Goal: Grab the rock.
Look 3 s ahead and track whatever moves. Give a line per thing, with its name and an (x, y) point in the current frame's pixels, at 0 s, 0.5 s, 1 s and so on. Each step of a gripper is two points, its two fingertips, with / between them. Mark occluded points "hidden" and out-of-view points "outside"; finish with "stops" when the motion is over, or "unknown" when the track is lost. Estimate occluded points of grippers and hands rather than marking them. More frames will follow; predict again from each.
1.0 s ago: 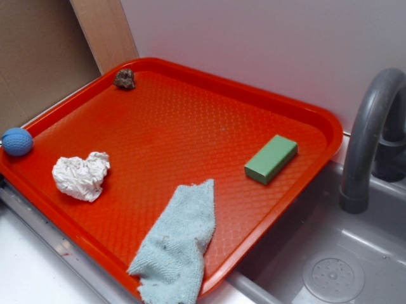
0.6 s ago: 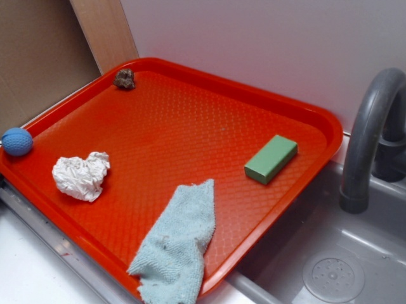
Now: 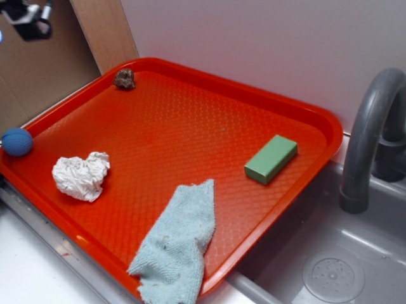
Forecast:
brown rock: (124, 79) (124, 79) (124, 79) (125, 78) (117, 83) (99, 81) (54, 49)
robot's right gripper: outside/(33, 35) (61, 61)/(101, 54) (96, 80)/(132, 74) (104, 75)/(138, 70) (112, 80)/(136, 77) (99, 80)/(124, 79) (57, 51)/(82, 50)

